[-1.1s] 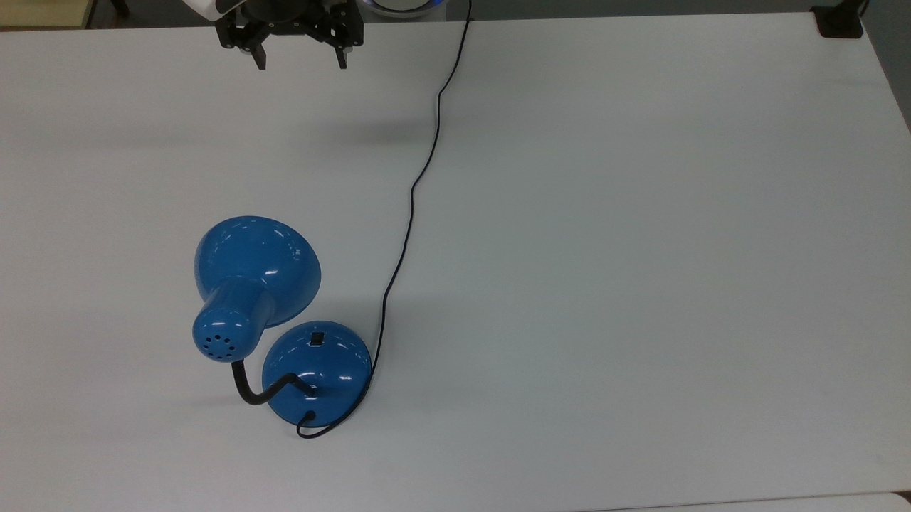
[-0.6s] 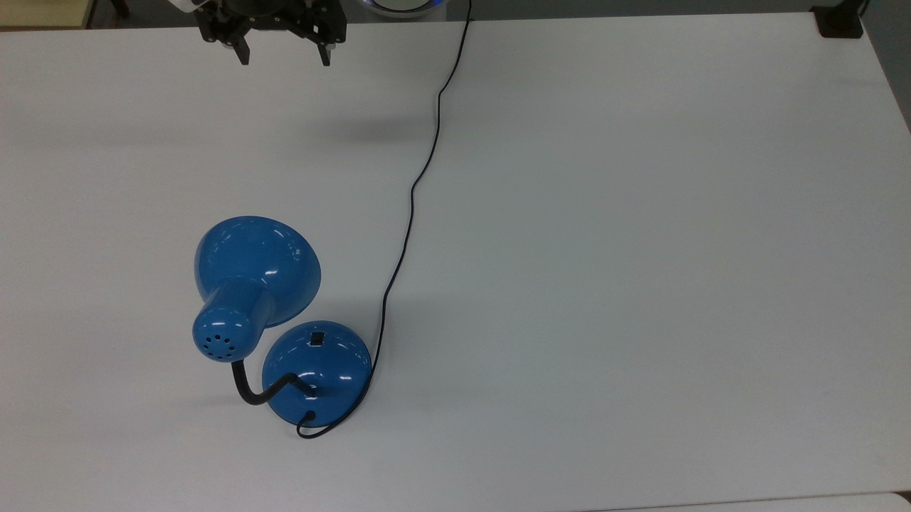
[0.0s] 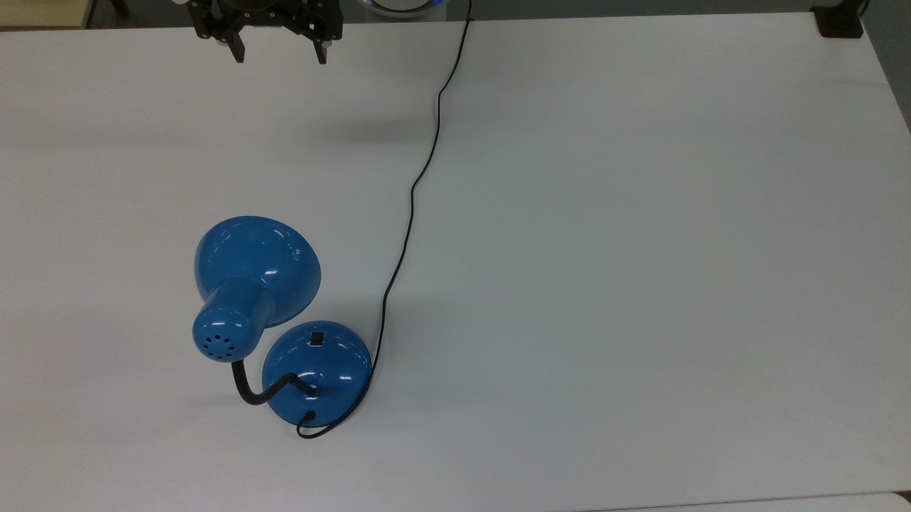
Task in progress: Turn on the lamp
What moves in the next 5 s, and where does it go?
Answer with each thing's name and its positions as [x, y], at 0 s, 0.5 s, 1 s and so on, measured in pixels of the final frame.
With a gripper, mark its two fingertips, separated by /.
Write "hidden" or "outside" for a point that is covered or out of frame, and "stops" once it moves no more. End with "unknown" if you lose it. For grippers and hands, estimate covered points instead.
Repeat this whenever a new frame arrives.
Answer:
gripper: [248, 59]/[321, 59] [267, 69]/[310, 67] [292, 103]/[293, 103] [309, 221]/[309, 221] [307, 241]/[308, 241] [315, 288]/[316, 288] [314, 322]/[315, 322] [316, 340]/[316, 340] [317, 345]/[317, 345] [317, 351]/[318, 351] [314, 354]/[315, 354]

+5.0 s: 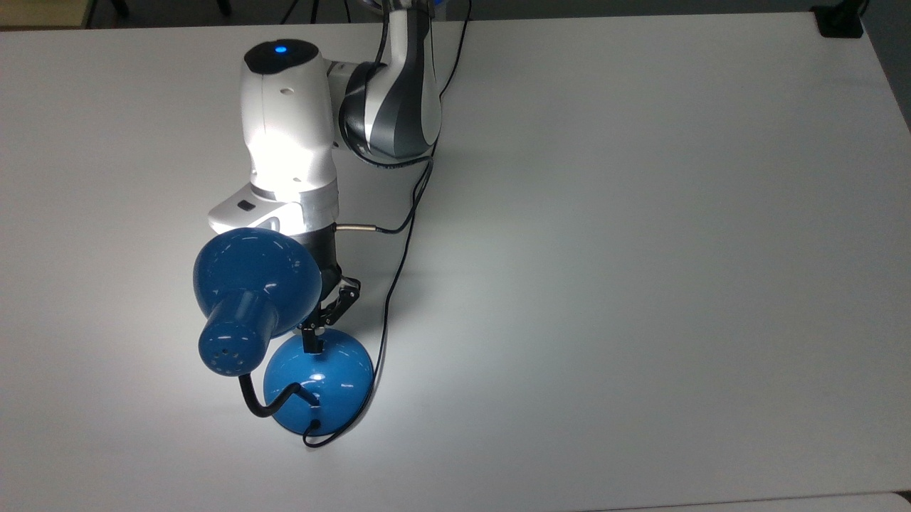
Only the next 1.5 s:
gripper: [313, 352]/[314, 352] [336, 250]/[340, 250] [303, 111]/[335, 113] [261, 60]/[332, 68]

